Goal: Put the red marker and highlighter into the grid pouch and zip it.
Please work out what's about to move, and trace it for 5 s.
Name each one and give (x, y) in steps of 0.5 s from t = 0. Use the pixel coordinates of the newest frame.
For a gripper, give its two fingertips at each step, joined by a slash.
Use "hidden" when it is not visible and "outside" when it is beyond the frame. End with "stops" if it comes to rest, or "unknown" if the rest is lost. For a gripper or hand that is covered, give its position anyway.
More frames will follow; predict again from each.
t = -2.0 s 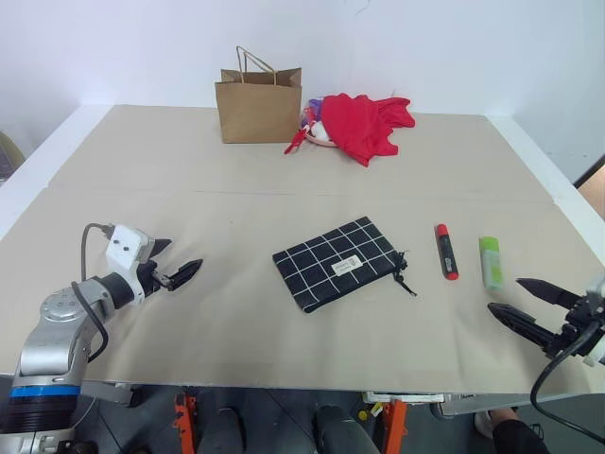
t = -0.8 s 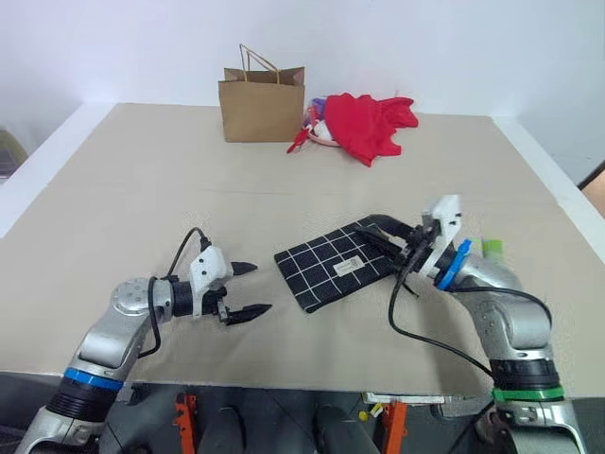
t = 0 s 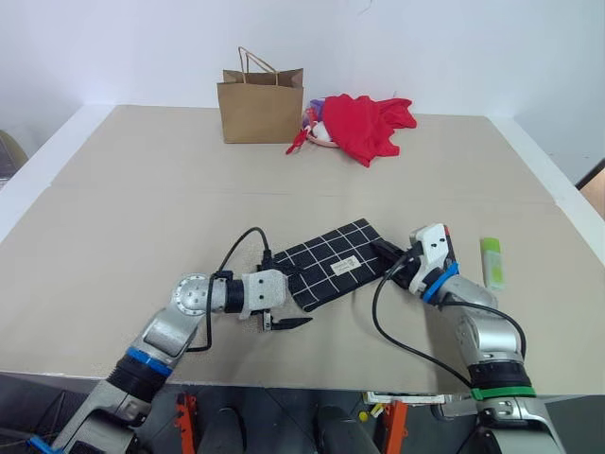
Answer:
black grid pouch: (336, 264) (336, 264) (325, 253) (317, 246) (322, 254) (325, 254) (320, 249) (310, 241) (316, 244) (326, 243) (328, 239)
left gripper: (304, 270)/(313, 319) (331, 263)/(332, 309) (315, 265)/(317, 286) (305, 264)/(308, 269) (307, 270)/(310, 274) (310, 269)/(313, 273) (308, 258)/(310, 263) (302, 249)/(305, 253) (306, 247)/(308, 252) (314, 265)/(316, 270) (315, 269)/(317, 274)
right gripper: (370, 243)/(374, 239) (369, 244)/(373, 240) (381, 232)/(399, 220) (385, 254)/(417, 229) (359, 273)/(376, 253) (360, 264)/(364, 260) (308, 263)/(311, 258) (301, 254)/(304, 250) (304, 254)/(308, 250) (316, 249)/(319, 244) (313, 247)/(316, 243)

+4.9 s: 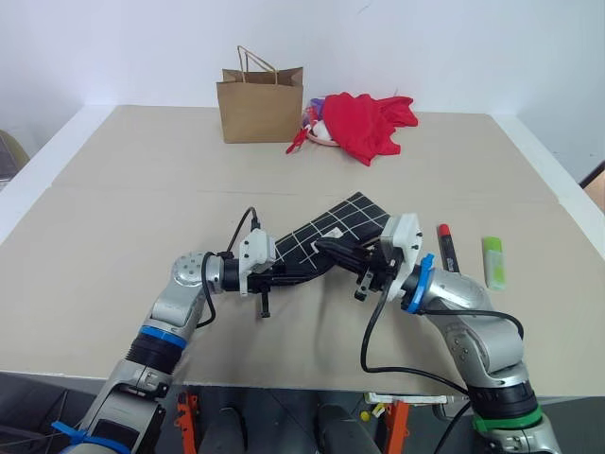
black grid pouch: (327, 238) (334, 244) (329, 220) (333, 233) (330, 253) (325, 251) (336, 259) stops
red and black marker: (447, 252) (447, 252) (447, 252) (447, 252) (447, 252) (447, 252) (447, 252) (447, 252) (449, 252) (442, 235) (433, 288)
right gripper: (315, 244)/(318, 239) (304, 259)/(307, 255) (291, 254)/(295, 251) (301, 258)/(304, 254) (314, 267)/(317, 262) (319, 262)/(325, 255) (388, 257)/(406, 240) (414, 254)/(445, 246) (434, 256)/(455, 253) (434, 244)/(449, 239) (440, 303)/(450, 289)

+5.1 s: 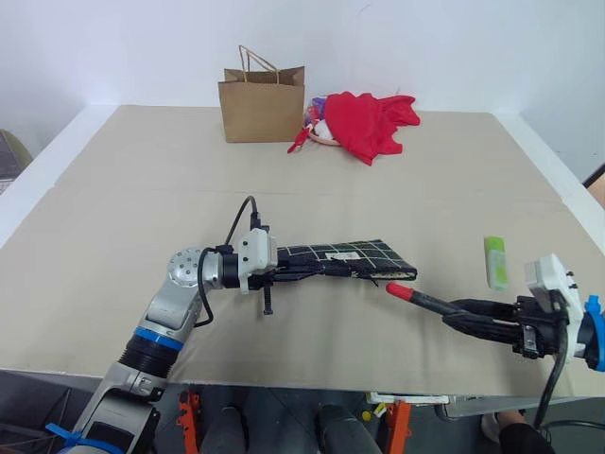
black grid pouch: (338, 260) (342, 262) (345, 264) (352, 269) stops
red and black marker: (431, 303) (431, 291) (420, 283) (376, 276) stops
green highlighter: (493, 263) (493, 263) (493, 263) (493, 263) (493, 263) (497, 264) (490, 258) (458, 237) (418, 280) (430, 294) (431, 299)
left gripper: (322, 267)/(324, 271) (327, 267)/(329, 271) (330, 270)/(332, 274) (336, 274)/(337, 279) stops
right gripper: (442, 319)/(450, 303) (441, 306)/(450, 291) (427, 296)/(436, 281) (388, 293)/(395, 277) (430, 298)/(445, 267) (477, 270)/(513, 258) (467, 264)/(503, 260) (450, 249)/(470, 244) (422, 296)/(433, 278) (436, 311)/(446, 292) (441, 316)/(449, 297)

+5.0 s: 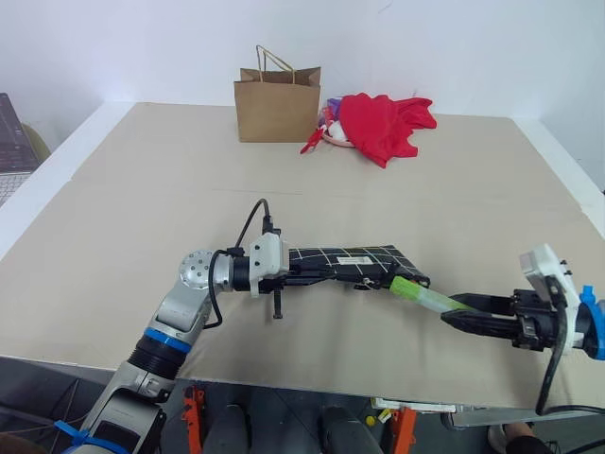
green highlighter: (431, 299) (423, 295) (409, 300) (411, 296) (412, 291) (399, 288) (379, 284) (369, 276) (369, 277) hidden hidden
right gripper: (441, 316)/(449, 297) (432, 310)/(441, 291) (416, 313)/(423, 295) (419, 309)/(426, 292) (422, 305)/(429, 288) (413, 317)/(419, 290) (400, 334)/(405, 294) (400, 345)/(395, 293) (394, 334)/(390, 274) (376, 329)/(373, 270) (343, 321)/(344, 263)

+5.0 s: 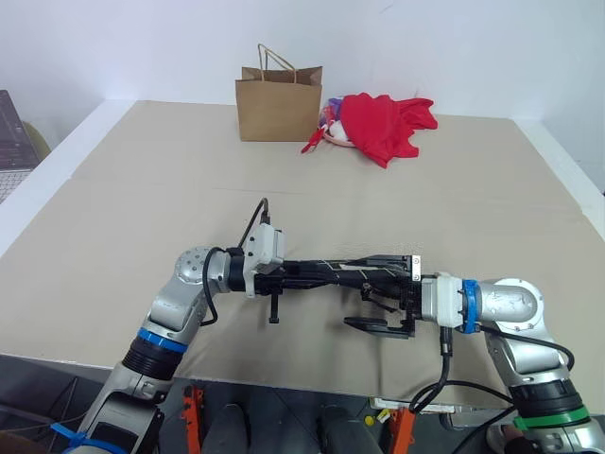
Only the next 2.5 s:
left gripper: (337, 274)/(338, 279) (335, 274)/(337, 279) (333, 276)/(335, 280) (326, 277)/(328, 282) (308, 257)/(312, 276) (287, 231)/(294, 270)
right gripper: (343, 321)/(344, 263) (358, 296)/(359, 289) (378, 291)/(379, 286) (436, 297)/(437, 293) (432, 279)/(439, 265) (424, 266)/(440, 238)

